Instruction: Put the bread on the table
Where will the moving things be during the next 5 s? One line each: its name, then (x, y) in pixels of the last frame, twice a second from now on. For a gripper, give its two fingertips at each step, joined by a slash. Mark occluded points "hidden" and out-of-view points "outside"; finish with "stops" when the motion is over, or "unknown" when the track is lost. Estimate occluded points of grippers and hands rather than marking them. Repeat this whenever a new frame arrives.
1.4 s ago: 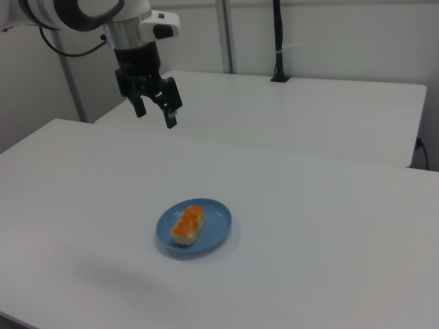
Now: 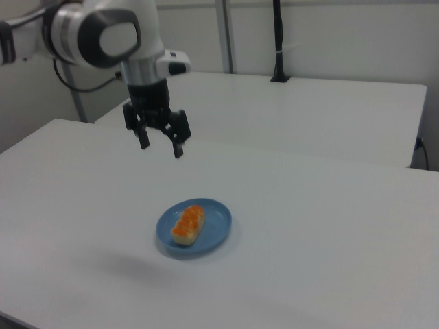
orange-topped bread loaf: (188, 225) (188, 225) (188, 225) (189, 222) (190, 219) (207, 208) (232, 216) (254, 239) (264, 248) stops
gripper: (179, 156)/(147, 149) (192, 197)/(163, 189) (197, 215)/(168, 206) (201, 225)/(173, 216) (194, 232)/(177, 227) (204, 213)/(198, 212) (245, 216)/(238, 215) (261, 248)/(256, 246) (275, 256)/(257, 252) (285, 233)/(252, 222) (259, 176)/(232, 162)

